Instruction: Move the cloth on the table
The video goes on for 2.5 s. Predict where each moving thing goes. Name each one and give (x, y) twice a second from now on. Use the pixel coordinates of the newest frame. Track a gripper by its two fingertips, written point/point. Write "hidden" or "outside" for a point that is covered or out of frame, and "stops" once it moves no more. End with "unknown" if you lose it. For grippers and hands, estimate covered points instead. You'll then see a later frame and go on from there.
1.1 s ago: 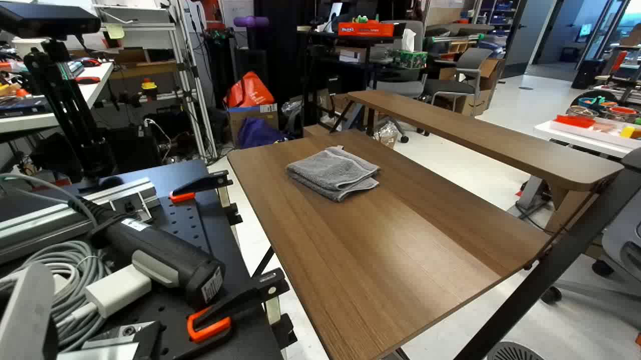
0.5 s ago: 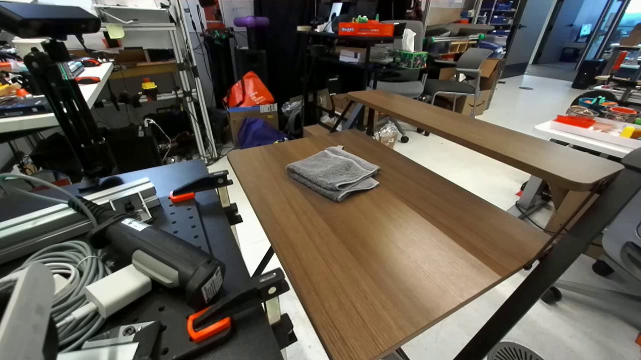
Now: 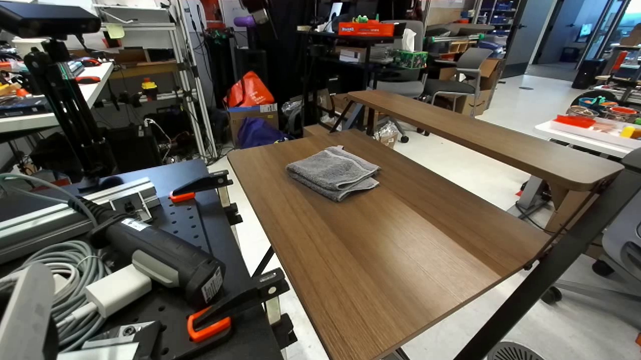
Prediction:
folded gray cloth: (333, 173) (333, 173) (333, 173) (335, 175) (343, 182) (350, 190)
gripper: (272, 39)/(275, 36) (301, 108)/(301, 92) (308, 153)/(308, 136) (317, 171)/(318, 155) (324, 187)/(326, 170) (333, 204)/(338, 185)

